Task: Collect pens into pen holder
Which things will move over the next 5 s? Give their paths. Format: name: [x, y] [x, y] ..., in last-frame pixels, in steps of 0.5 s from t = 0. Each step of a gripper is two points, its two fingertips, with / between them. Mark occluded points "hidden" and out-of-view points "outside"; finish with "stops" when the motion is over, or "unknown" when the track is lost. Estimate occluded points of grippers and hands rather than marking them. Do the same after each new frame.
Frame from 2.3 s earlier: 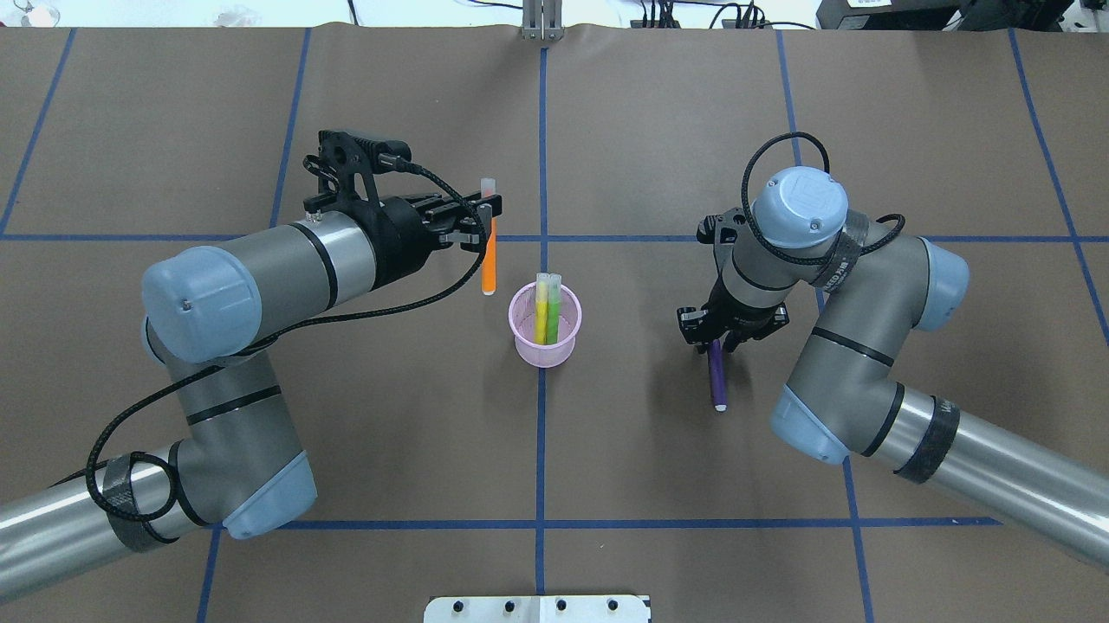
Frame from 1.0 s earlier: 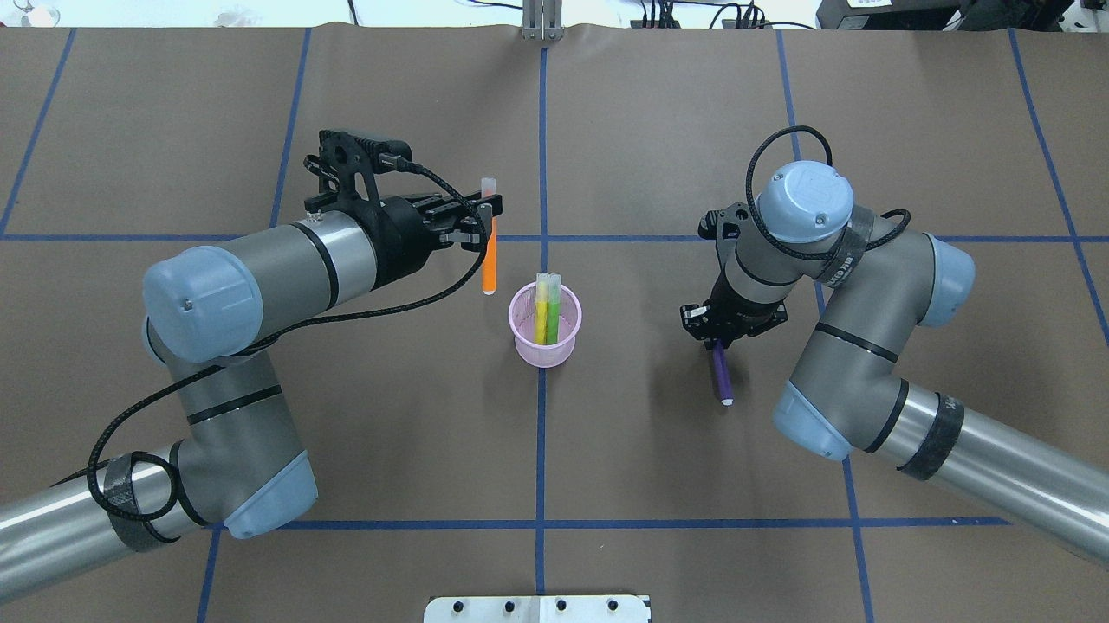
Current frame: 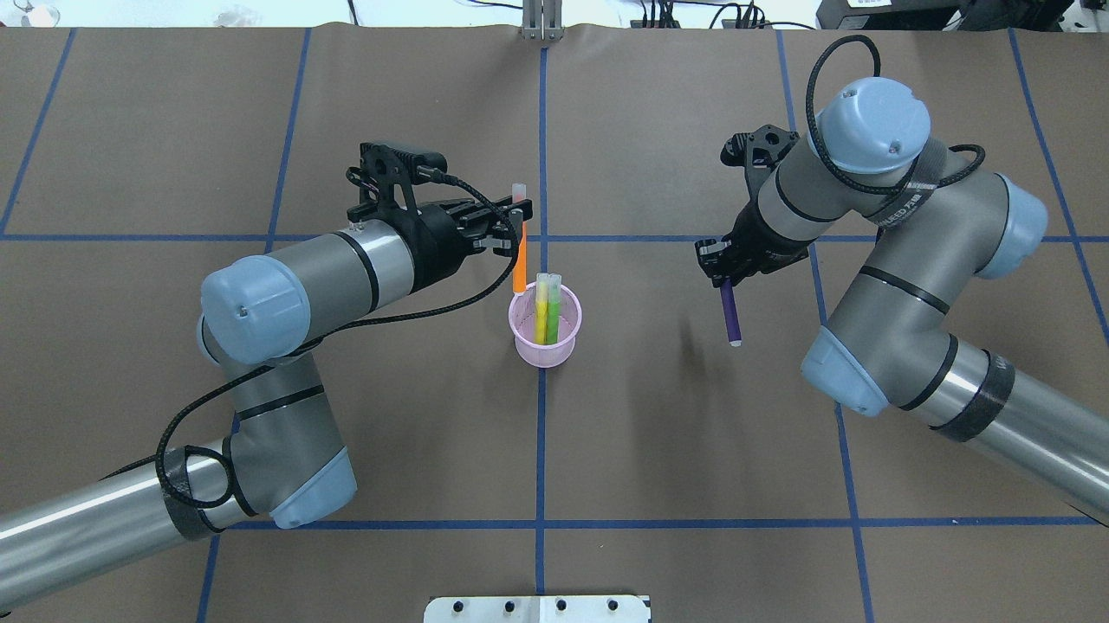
orange highlighter pen: [520, 241] [531, 264] [533, 281] [535, 294] [537, 308] stops
purple highlighter pen: [728, 294] [723, 283] [724, 278] [724, 273] [716, 256] [690, 214] [649, 163] [578, 188] [544, 224] [539, 253] [534, 282]
robot's left gripper: [520, 205]/[531, 208] [532, 227]/[543, 230] [536, 247]/[546, 251] [536, 254]/[546, 257] [532, 253]/[559, 261] [513, 239]/[570, 255] [464, 204]/[522, 212] [366, 173]/[426, 172] [313, 171]/[372, 173] [304, 174]/[363, 177] [303, 175]/[361, 178]
robot's right gripper: [715, 284]/[728, 283] [711, 271]/[723, 270] [711, 265]/[723, 264] [711, 261]/[723, 260] [711, 247]/[723, 247] [676, 201]/[687, 200] [638, 146]/[649, 143] [564, 157]/[576, 154] [518, 239]/[530, 235] [521, 265]/[533, 259] [522, 280]/[533, 275]

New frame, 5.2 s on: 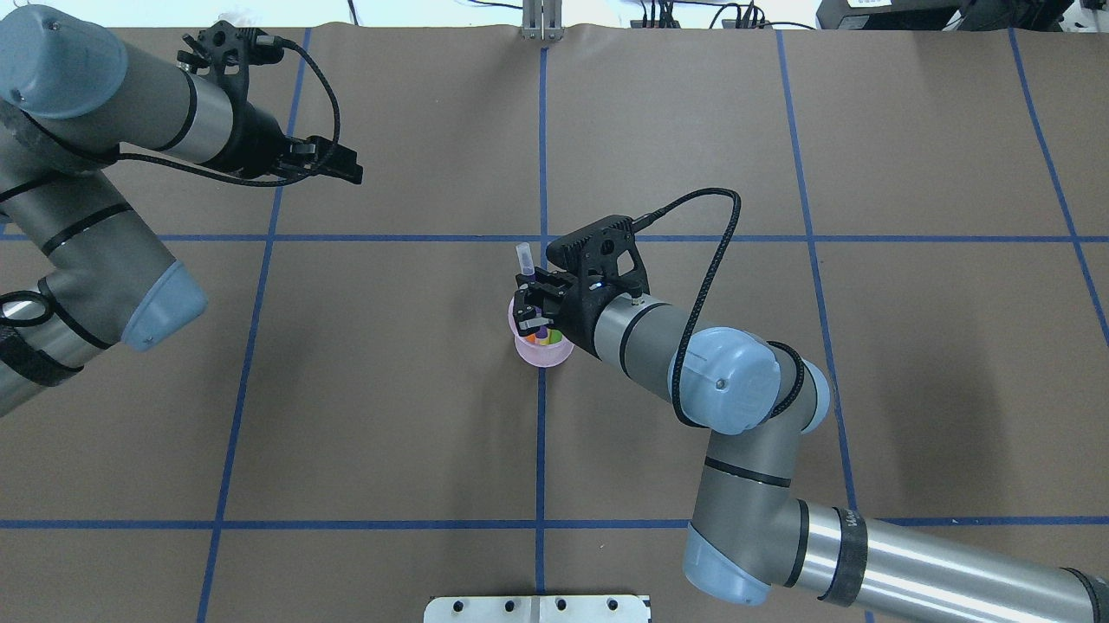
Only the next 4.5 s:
robot's left gripper: [303, 175]/[361, 178] [302, 175]/[361, 178] [276, 156]/[335, 156] [124, 85]/[189, 93] outside/[45, 133] outside outside outside outside outside
robot's right gripper: [519, 281]/[532, 275] [491, 282]/[545, 258] [503, 241]/[570, 217] [636, 167]/[705, 155] [838, 173]/[908, 165] [956, 174]/[1030, 169] [1083, 167]/outside outside outside outside

